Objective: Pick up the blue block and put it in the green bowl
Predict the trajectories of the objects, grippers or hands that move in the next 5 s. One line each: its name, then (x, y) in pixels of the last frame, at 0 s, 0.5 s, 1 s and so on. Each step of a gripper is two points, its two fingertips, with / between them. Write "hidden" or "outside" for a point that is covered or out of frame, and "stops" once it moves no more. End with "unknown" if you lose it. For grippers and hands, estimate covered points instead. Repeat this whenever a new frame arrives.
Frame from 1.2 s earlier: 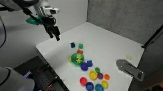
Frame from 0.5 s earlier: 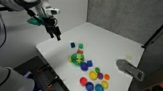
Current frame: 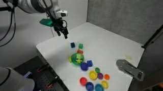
gripper: (66, 39)/(60, 36) (72, 38)/(66, 36) (73, 40)/(68, 37) (73, 42)/(69, 39) (73, 44)/(69, 41) (73, 45)/(69, 42) (73, 45)/(71, 42) (74, 46)/(71, 43) (74, 46)/(72, 44) (76, 45)/(74, 43) (76, 47)/(74, 45)

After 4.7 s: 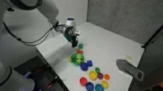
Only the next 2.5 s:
dark blue block: (74, 44) (75, 48) (74, 55) (74, 59) stops
gripper: (76, 45)/(74, 43) (76, 50)/(74, 48) (75, 56)/(73, 53) (76, 58)/(73, 54) (76, 55)/(72, 50) (76, 47)/(72, 43)

